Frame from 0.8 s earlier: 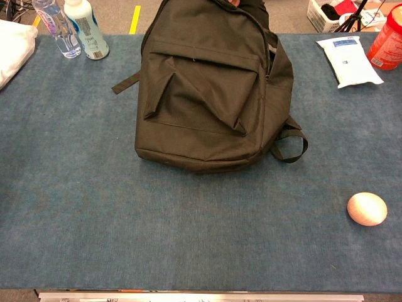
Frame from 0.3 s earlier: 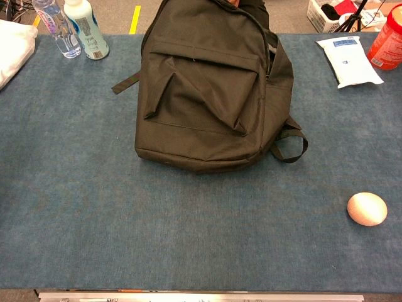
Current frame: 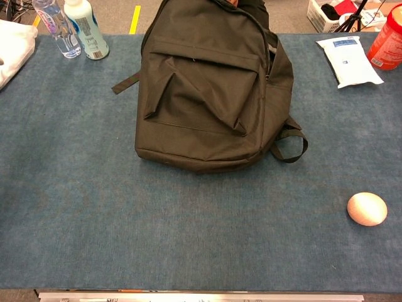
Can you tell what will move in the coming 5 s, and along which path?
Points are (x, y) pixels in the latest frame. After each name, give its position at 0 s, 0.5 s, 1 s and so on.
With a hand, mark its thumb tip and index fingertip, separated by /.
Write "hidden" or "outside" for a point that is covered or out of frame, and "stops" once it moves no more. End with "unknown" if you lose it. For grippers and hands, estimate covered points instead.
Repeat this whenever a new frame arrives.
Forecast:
white robot hand: outside (72, 78)/(87, 50) (107, 77)/(118, 47) (139, 96)/(151, 67) (145, 120)/(160, 98) (150, 112)/(167, 79) (147, 121)/(165, 93) (149, 126)/(167, 98) (147, 126)/(165, 97) (73, 103)/(86, 64) outside

